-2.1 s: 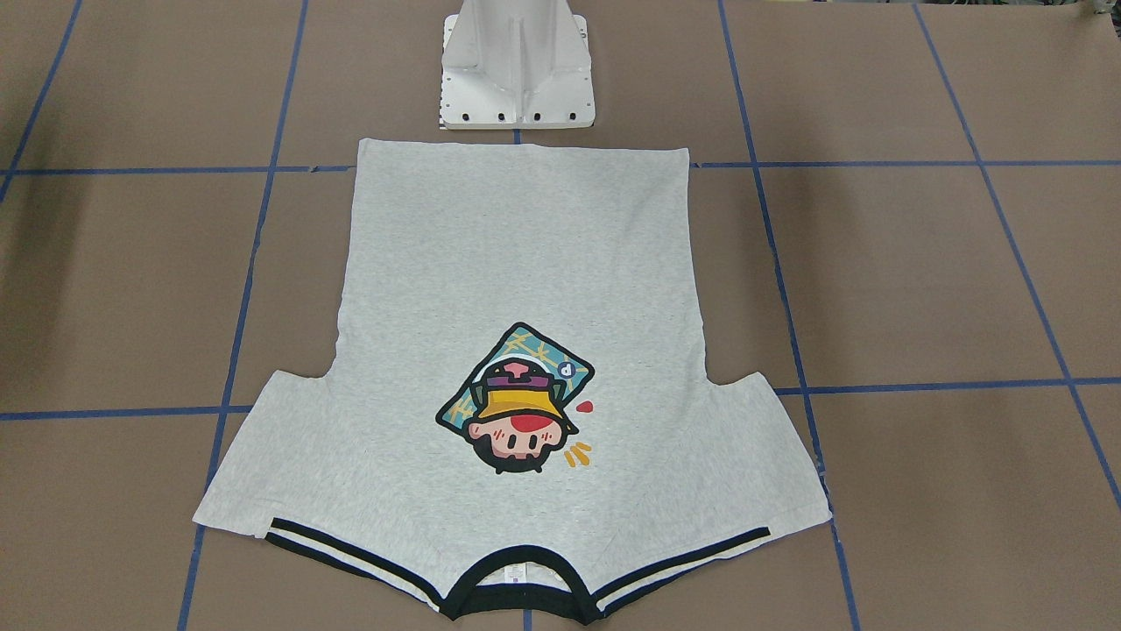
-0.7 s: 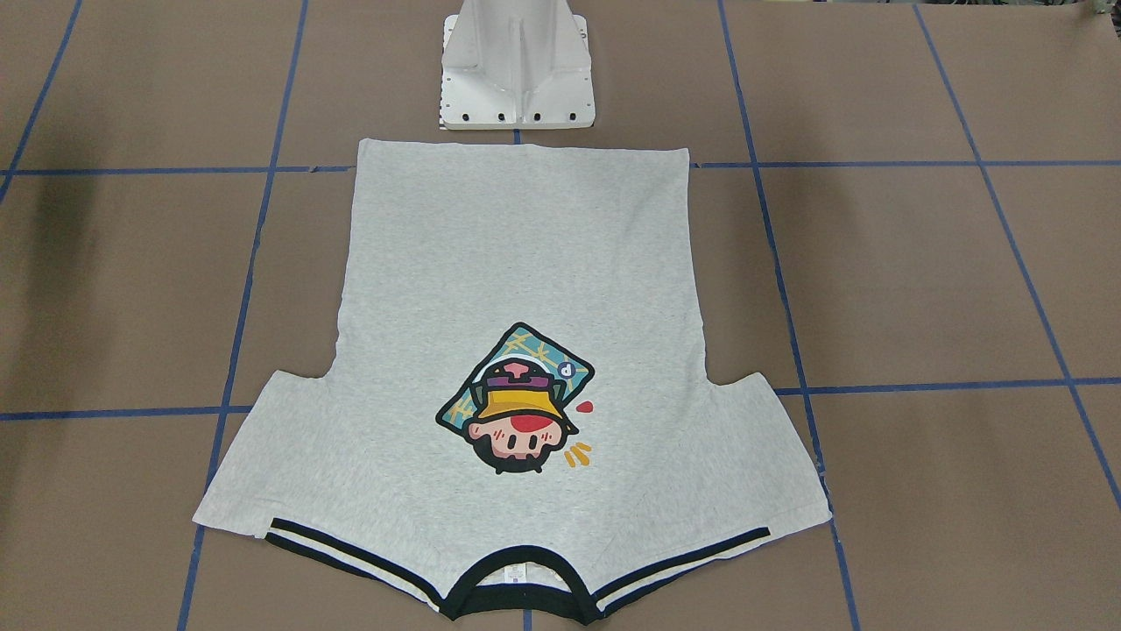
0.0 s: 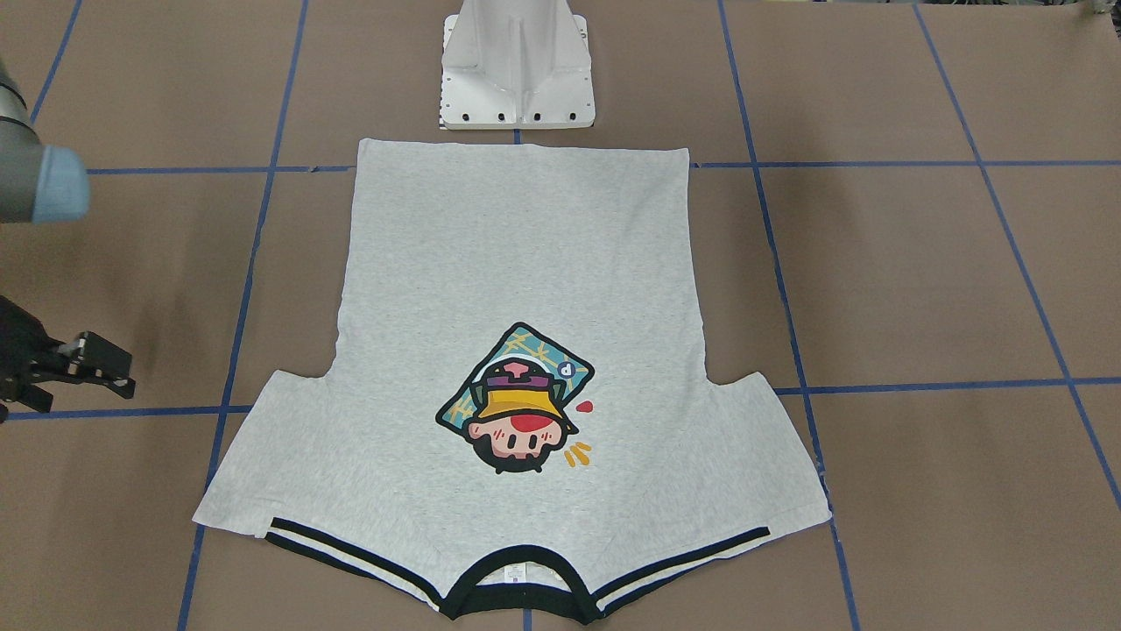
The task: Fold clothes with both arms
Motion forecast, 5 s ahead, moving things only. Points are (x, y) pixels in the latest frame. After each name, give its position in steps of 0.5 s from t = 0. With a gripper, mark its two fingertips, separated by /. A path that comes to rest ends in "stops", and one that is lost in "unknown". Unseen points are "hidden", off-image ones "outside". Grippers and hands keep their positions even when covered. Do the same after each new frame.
robot's left gripper: outside outside outside outside outside outside outside outside outside outside outside/(1113, 224)
robot's right gripper: (130, 392)/(54, 406) (217, 478)/(150, 477) (228, 518)/(170, 508) (224, 530)/(174, 520) (227, 527)/(183, 519) (210, 525)/(209, 525) (279, 510)/(278, 510) (362, 504)/(361, 504) (367, 527)/(367, 527) (396, 535)/(376, 528) (426, 530)/(362, 510)

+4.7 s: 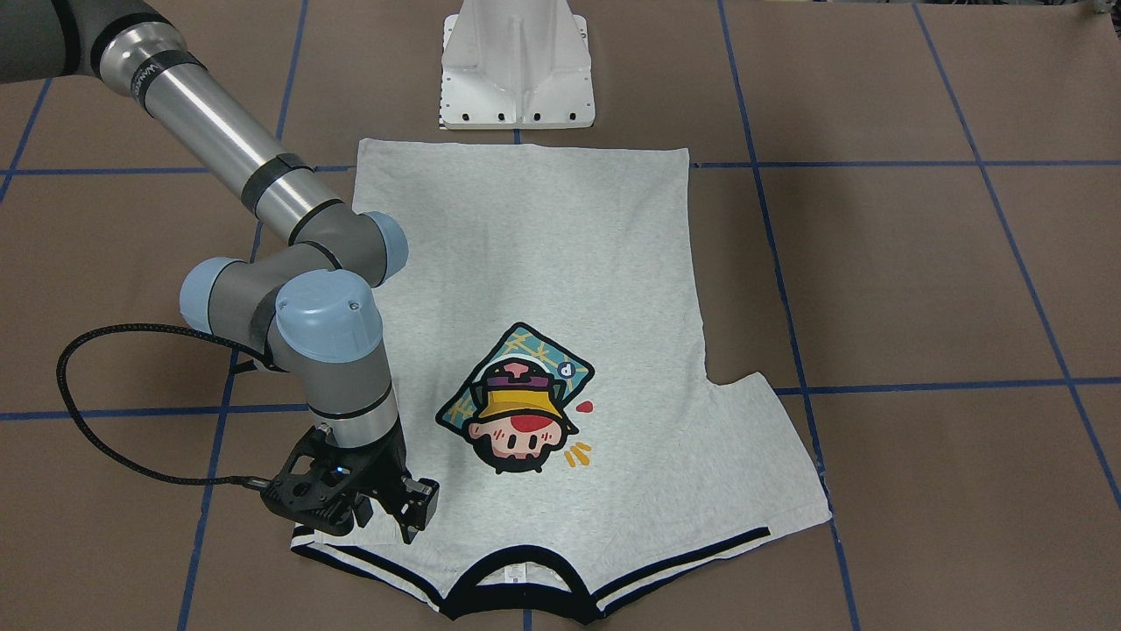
robot's left gripper: outside outside/(1083, 239) (1053, 307)/(994, 291) (987, 380)/(931, 365) (915, 481)/(858, 474) (863, 513)/(824, 510) (842, 517)/(809, 515) (819, 514)/(814, 514) (782, 512)/(781, 512) (655, 482)/(654, 482) (639, 509)/(638, 509)
robot's right gripper: (409, 537)/(369, 523) (426, 517)/(361, 500) (414, 451)/(355, 441) (368, 369)/(313, 367) (342, 352)/(288, 351) (335, 356)/(281, 354) (332, 361)/(278, 358) stops

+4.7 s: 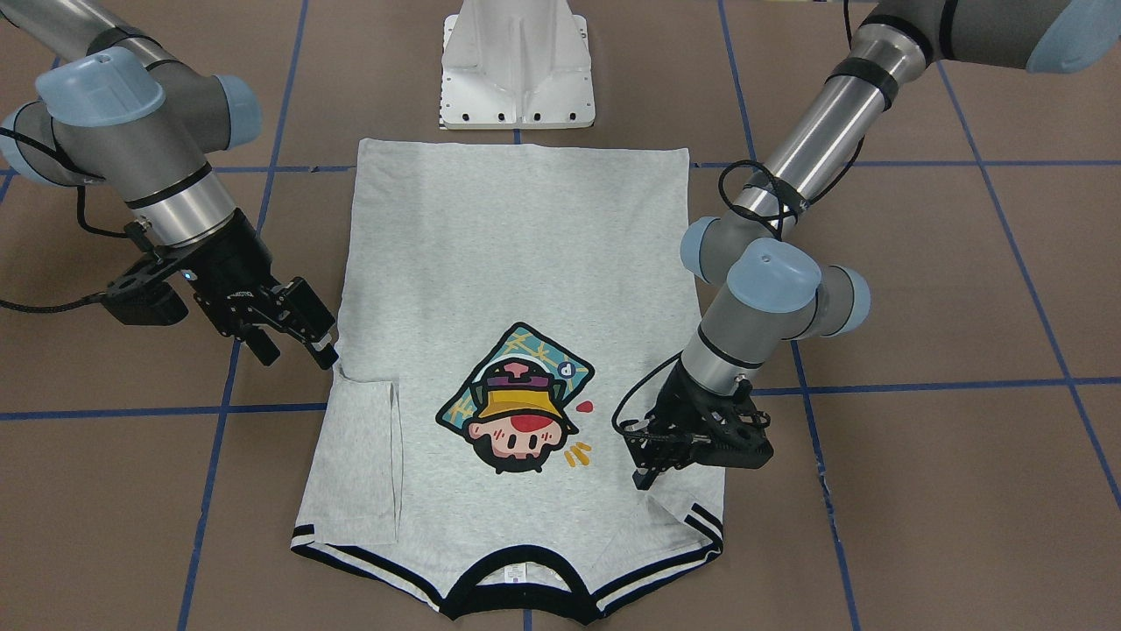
robot's left gripper: (641, 487)/(640, 487) (645, 515)/(644, 515) (653, 523)/(640, 523) (643, 498)/(609, 495) (668, 371)/(632, 361) (698, 296)/(667, 289) (703, 258)/(671, 250) stops
robot's right gripper: (331, 366)/(277, 363) (330, 369)/(275, 364) (329, 369)/(274, 364) (356, 339)/(300, 329) (404, 249)/(356, 234) (419, 174)/(375, 157) (402, 155)/(367, 134) (389, 158)/(357, 137) (387, 160)/(356, 138) (385, 156)/(360, 137) (373, 145)/(372, 144)

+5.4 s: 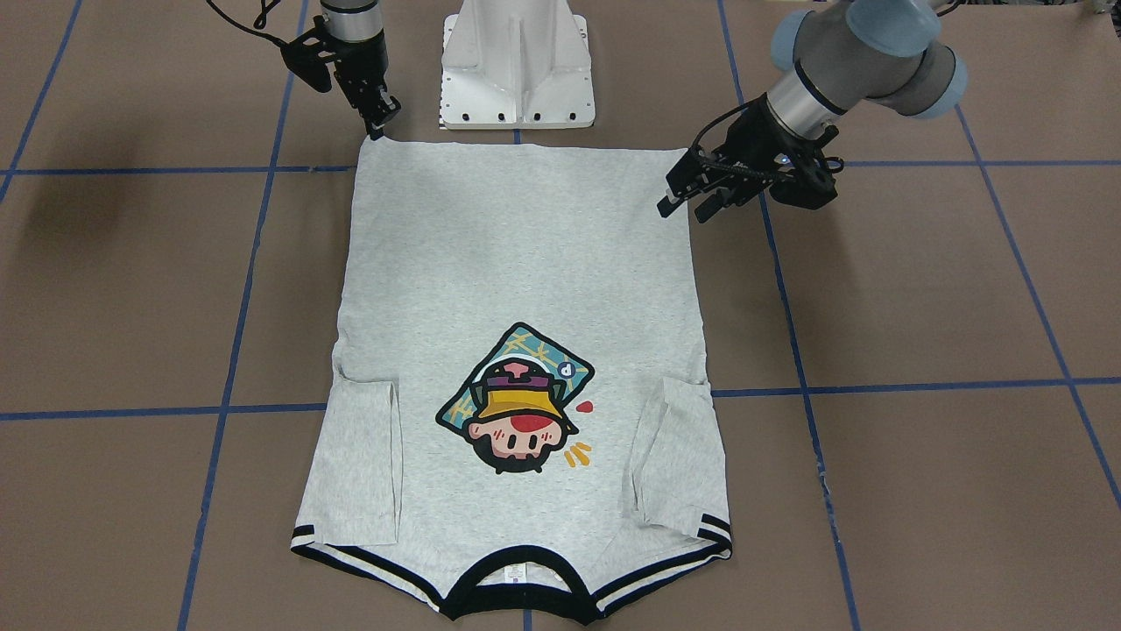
grey cartoon-print T-shirt: (518, 373) (518, 373) (518, 373) (518, 373) (518, 373) (518, 373) (512, 357) (509, 355) (507, 358) (507, 380) (508, 409)
robot's left gripper: (694, 220)/(662, 215) (705, 160)/(661, 161) (697, 144)/(659, 153) (697, 147)/(662, 156) (693, 152)/(667, 160) (673, 155)/(672, 155) (656, 115)/(655, 116) (650, 66)/(649, 66) (656, 110)/(655, 110) (700, 235)/(699, 235) (723, 329)/(721, 330)
robot's right gripper: (376, 139)/(375, 138) (382, 131)/(381, 130) (379, 131)/(378, 130) (377, 132)/(376, 132) (376, 133)/(375, 132) (374, 133)/(373, 133) (361, 115)/(360, 114) (340, 81)/(339, 80) (333, 136)/(332, 136) (303, 244)/(301, 243) (279, 371)/(277, 370)

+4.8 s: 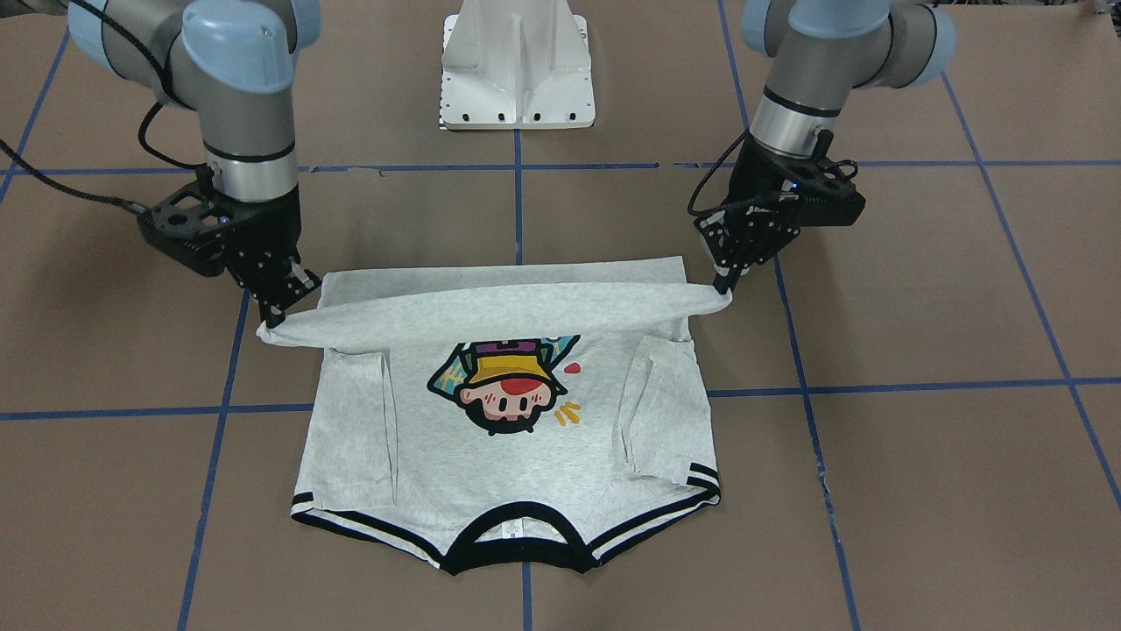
robot's left gripper: (722, 294)/(721, 294) (728, 388)/(727, 388) (721, 444)/(720, 444) (724, 457)/(722, 457) (729, 460)/(727, 460) (738, 460)/(737, 460) (750, 457)/(728, 461) stops
robot's right gripper: (277, 327)/(275, 326) (286, 421)/(285, 420) (296, 462)/(294, 461) (295, 475)/(293, 474) (297, 479)/(295, 478) (295, 481)/(293, 480) (314, 486)/(295, 474) (341, 403)/(317, 388) (338, 320)/(318, 301) (350, 307)/(331, 286) (351, 310)/(333, 291)

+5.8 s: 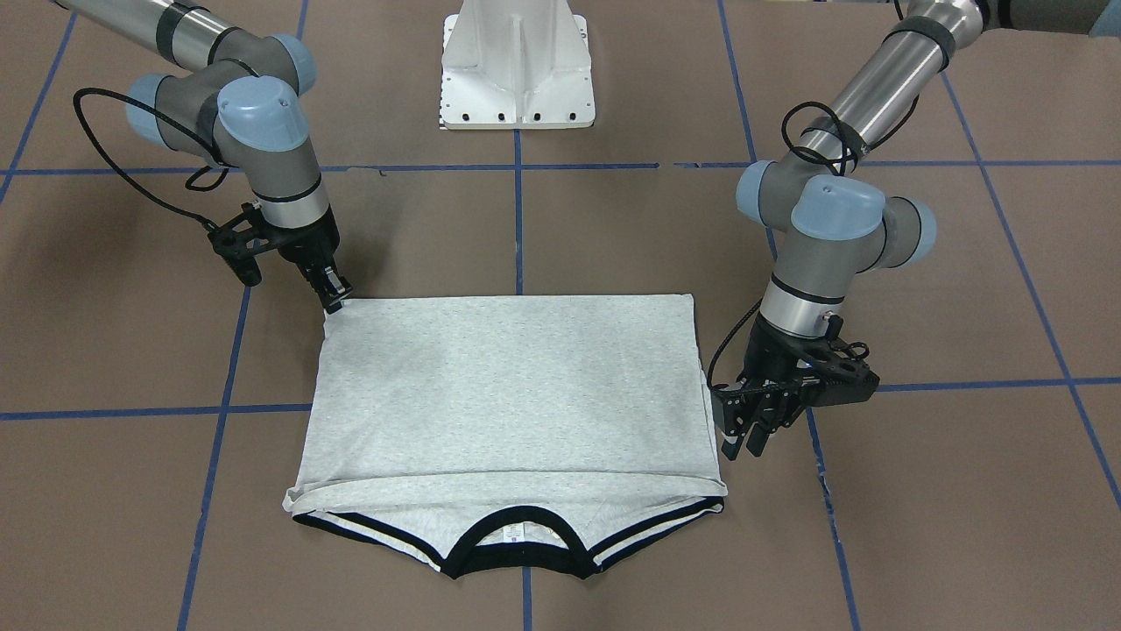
grey cartoon-print T-shirt: (511, 424) (488, 373) (465, 321) (447, 280) (435, 251) (423, 222) stops
robot's left gripper: (752, 454)/(729, 457) (749, 450)/(726, 453) (733, 408)/(703, 409) (678, 303)/(649, 300) (671, 248)/(639, 247) (643, 219)/(611, 225) (630, 216)/(599, 224) stops
robot's right gripper: (334, 310)/(333, 309) (340, 293)/(339, 292) (346, 189)/(345, 189) (351, 70)/(350, 70) (356, 51)/(338, 38) (405, 139)/(365, 106) (399, 203)/(354, 172) (393, 234)/(346, 206) stops

